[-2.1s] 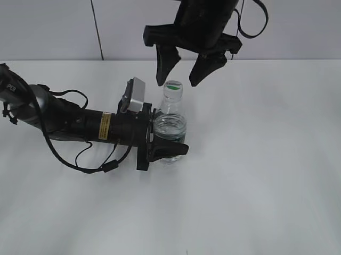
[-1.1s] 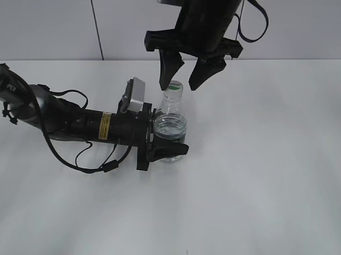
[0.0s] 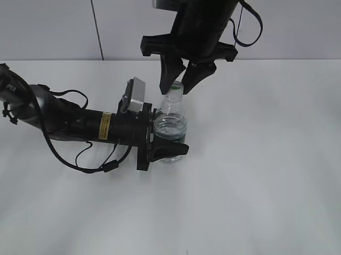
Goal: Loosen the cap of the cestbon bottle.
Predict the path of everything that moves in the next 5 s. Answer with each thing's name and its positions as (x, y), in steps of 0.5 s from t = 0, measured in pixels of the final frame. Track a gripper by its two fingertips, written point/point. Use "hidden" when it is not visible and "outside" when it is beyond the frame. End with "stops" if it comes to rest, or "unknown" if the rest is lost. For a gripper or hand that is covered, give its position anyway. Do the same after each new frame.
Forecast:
white and green bottle cap: (175, 88) (174, 88) (174, 88) (174, 88) (174, 87) (175, 80) (184, 66) (226, 53) (273, 77) (280, 113) (283, 121)
robot's right gripper: (165, 91)/(181, 90) (168, 94)/(177, 86) (172, 96)/(173, 84) (175, 96)/(171, 84) (176, 95)/(171, 82) (177, 87)/(172, 74) (179, 73)/(177, 60) (225, 52)/(233, 44) (266, 81)/(277, 78) (273, 116)/(285, 114) (280, 126)/(292, 125)

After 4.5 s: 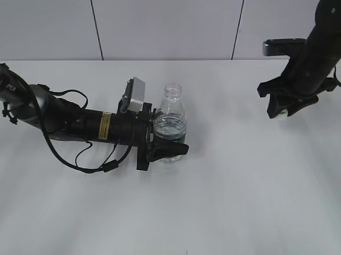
white and green bottle cap: (280, 113) (283, 121) (284, 128) (284, 129) (284, 129) (284, 129) (285, 130) (284, 129) (284, 130) (284, 132) (284, 135)
robot's right gripper: (272, 115)/(285, 113) (280, 125)/(292, 124) (277, 129)/(290, 128) (277, 130)/(289, 129) (277, 130)/(289, 129) (277, 130)/(289, 129) (278, 132)/(290, 131) (278, 131)/(290, 130) (277, 130)/(289, 129) (278, 134)/(290, 133) (277, 134)/(291, 133)

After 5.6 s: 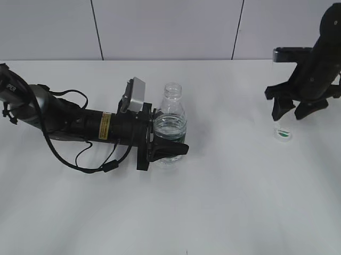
robot's left gripper: (187, 132)/(188, 147) (187, 132)/(188, 147) (187, 128)/(189, 146) (188, 120)/(190, 139) (189, 100)/(192, 117) (190, 75)/(195, 87) (154, 47)/(166, 48) (109, 53)/(125, 50) (103, 51)/(118, 48) (103, 51)/(118, 46) (103, 48)/(118, 42)
robot's right gripper: (276, 118)/(295, 116) (279, 101)/(299, 99) (279, 101)/(299, 99) (280, 101)/(300, 99) (281, 100)/(301, 98) (290, 77)/(311, 76) (304, 81)/(326, 78) (334, 90)/outside outside outside outside

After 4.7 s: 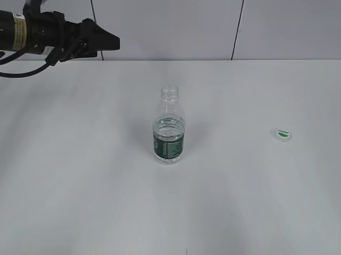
robot's left gripper: (103, 50)/(118, 45) (104, 47)/(118, 41) (104, 46)/(118, 41) (101, 50)/(116, 47) (83, 47)/(102, 44) (71, 45)/(92, 40) (44, 38)/(66, 34) (44, 37)/(64, 34) (49, 39)/(69, 35) (11, 27)/(34, 25) outside/(21, 56)

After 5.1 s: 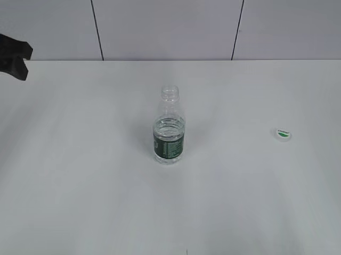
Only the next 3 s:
robot's left gripper: outside/(21, 71) outside/(8, 86) outside outside stops

